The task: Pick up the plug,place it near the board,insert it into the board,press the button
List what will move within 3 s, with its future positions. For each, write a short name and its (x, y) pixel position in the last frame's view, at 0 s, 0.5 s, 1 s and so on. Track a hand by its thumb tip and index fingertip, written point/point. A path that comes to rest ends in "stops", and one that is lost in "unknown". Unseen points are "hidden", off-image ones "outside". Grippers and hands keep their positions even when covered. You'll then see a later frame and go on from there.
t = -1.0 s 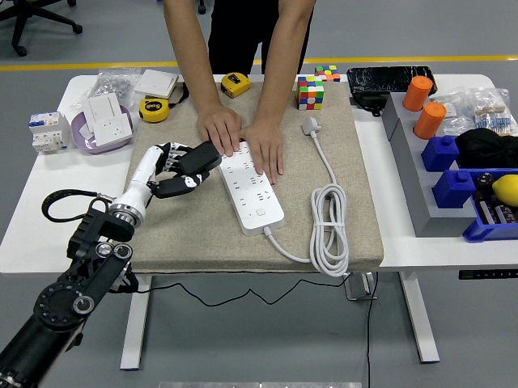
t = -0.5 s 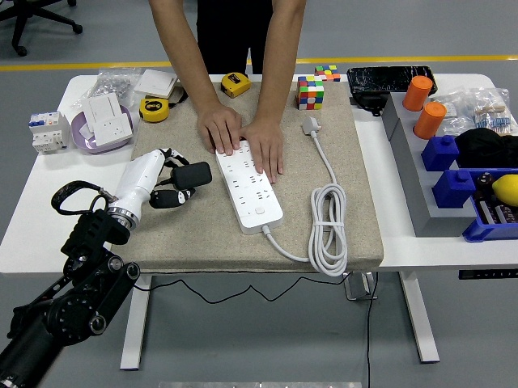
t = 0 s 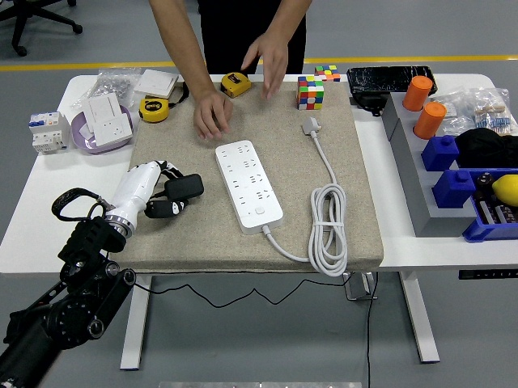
five-fingered robot hand: (185, 203)/(181, 175) (187, 209)/(179, 182) (200, 158)/(172, 124) (114, 86)/(127, 48) (21, 53)/(86, 24) outside outside
human hand on the right: (243, 68)/(265, 95) outside (321, 27)/(325, 36) (277, 14)/(282, 17) (266, 8)/(271, 9) stops

